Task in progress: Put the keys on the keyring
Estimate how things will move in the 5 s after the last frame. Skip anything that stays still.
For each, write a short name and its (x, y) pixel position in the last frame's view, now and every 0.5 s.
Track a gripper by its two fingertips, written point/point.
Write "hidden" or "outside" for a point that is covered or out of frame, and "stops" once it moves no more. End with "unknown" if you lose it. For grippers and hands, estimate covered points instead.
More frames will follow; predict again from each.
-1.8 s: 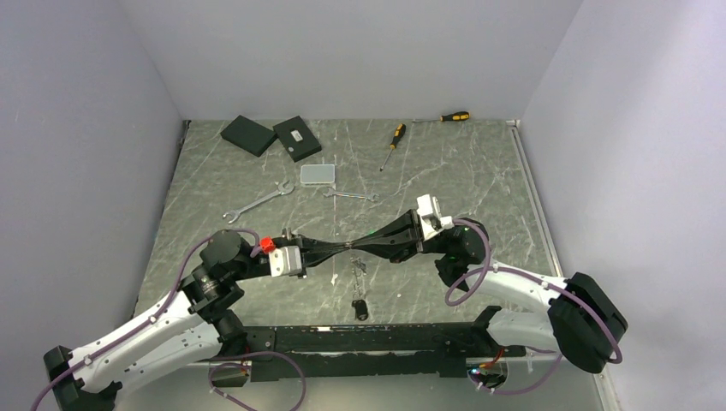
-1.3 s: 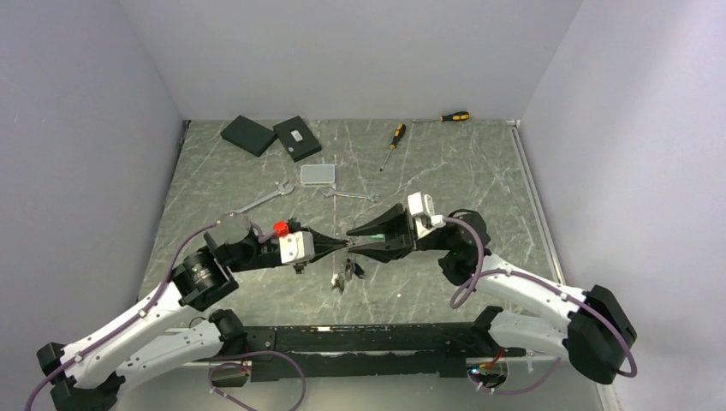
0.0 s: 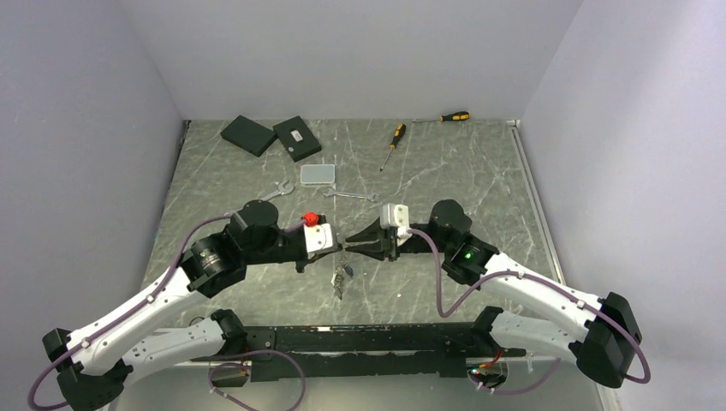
metal keyring with keys: (341, 274) (344, 271) (347, 271) (353, 270) (357, 271) (360, 272) (358, 270) stops
robot's left gripper: (342, 248)/(342, 248) (341, 240)/(343, 249) (333, 231)/(339, 252) (346, 234)/(349, 244) (351, 240)/(352, 245) (352, 241)/(352, 245) (351, 242)/(351, 243) (350, 241)/(351, 244) stops
robot's right gripper: (345, 247)/(345, 240) (344, 243)/(344, 243) (351, 233)/(351, 233) stops

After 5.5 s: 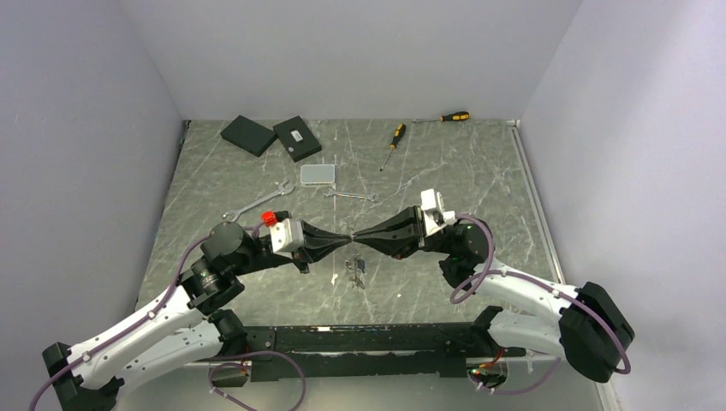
metal keyring with keys: (355, 266) (338, 254) (321, 254) (324, 257) (331, 262) (331, 262) (331, 262) (331, 262) (332, 261) (337, 259) (342, 251)
key with green tag: hidden (378, 235) (378, 235) (378, 235) (378, 235) (378, 235) (377, 234) (378, 230) (371, 226) (354, 228) (351, 232)
robot's left gripper: (351, 239)/(351, 239) (336, 233)/(336, 233) (320, 232)/(320, 232) (320, 235)/(320, 235) (326, 242)/(326, 242) (327, 242)/(327, 242) (327, 242)/(327, 242) (326, 241)/(326, 241) (326, 239)/(326, 239) (331, 234)/(331, 234) (339, 226)/(339, 226)
robot's right gripper: (353, 237)/(353, 235) (363, 223)/(373, 200) (370, 214)/(385, 209) (380, 226)/(389, 221) (380, 237)/(389, 231) (380, 237)/(390, 231) (385, 233)/(386, 233) (382, 227)/(382, 227) (370, 221)/(371, 221) (355, 221)/(355, 221) (355, 222)/(355, 222)

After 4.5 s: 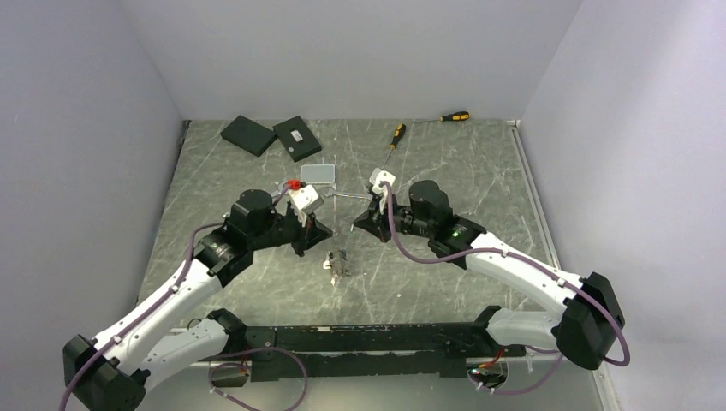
metal keyring with keys: (337, 259) (342, 251) (343, 251) (343, 252) (343, 252) (343, 252) (343, 252) (343, 250) (343, 250) (343, 249) (344, 243)

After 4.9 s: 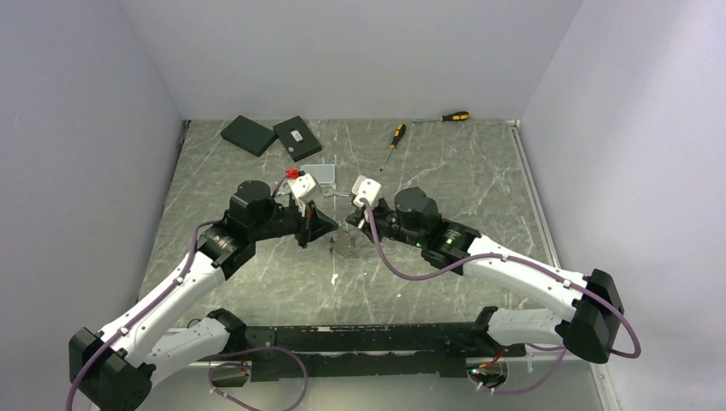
metal keyring with keys: (344, 243) (345, 245) (343, 257) (343, 262) (345, 262) (345, 260) (348, 250) (344, 224) stops
key with green tag: (346, 232) (346, 235) (346, 244) (346, 250) (347, 251) (348, 247) (352, 236) (349, 207) (347, 204) (350, 212) (353, 220)
robot's left gripper: (338, 226)/(338, 226) (339, 228)/(339, 228) (340, 234)/(340, 234) (341, 239)/(341, 239) (341, 240)/(341, 240) (341, 240)/(341, 240) (325, 209)/(341, 237) (338, 195)/(360, 219) (343, 189)/(358, 204) (352, 196)/(352, 196) (353, 203)/(353, 203)
robot's right gripper: (348, 217)/(348, 217) (349, 222)/(354, 214) (354, 234)/(358, 220) (349, 246)/(350, 232) (345, 242)/(345, 235) (345, 240)/(345, 239) (351, 222)/(351, 222) (350, 192)/(350, 192) (353, 193)/(353, 193) (352, 194)/(352, 194) (357, 199)/(357, 199)

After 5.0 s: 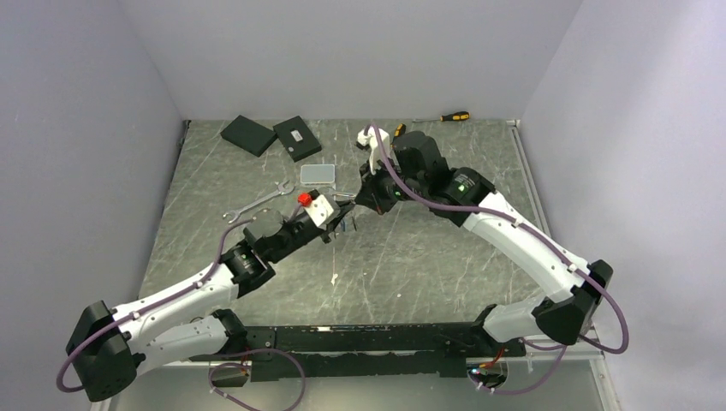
robot's left gripper: (354, 204)/(354, 204) (357, 217)/(357, 217) (352, 219)/(352, 219) (353, 210)/(353, 210) (352, 204)/(352, 204) (351, 204)/(351, 204) (351, 204)/(351, 204) (352, 205)/(352, 205) (352, 206)/(352, 206) stops
robot's right gripper: (357, 198)/(358, 198) (364, 214)/(364, 214) (359, 210)/(372, 198) (358, 207)/(367, 197) (351, 201)/(356, 195) (351, 201)/(352, 200) (350, 202)/(353, 198) (349, 201)/(353, 197) (350, 201)/(350, 200) (350, 200)/(350, 200) (354, 207)/(354, 207)

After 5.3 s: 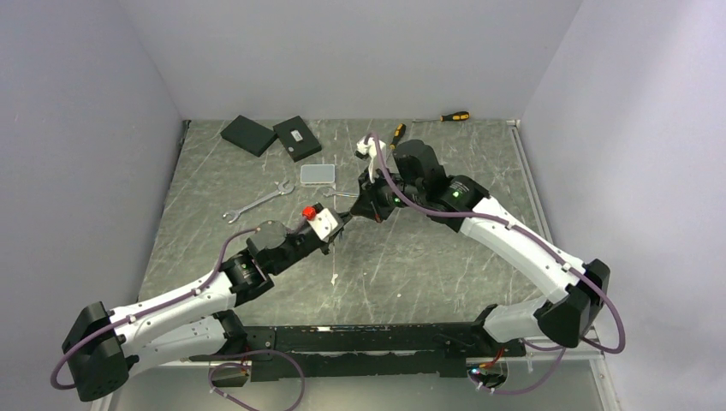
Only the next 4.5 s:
robot's right gripper: (352, 209)/(352, 209) (356, 217)/(356, 217) (353, 221)/(365, 208) (361, 214)/(371, 203) (358, 210)/(364, 201) (359, 205)/(360, 205) (360, 208)/(360, 208) (360, 215)/(360, 215) (361, 222)/(364, 217) (357, 224)/(366, 209)

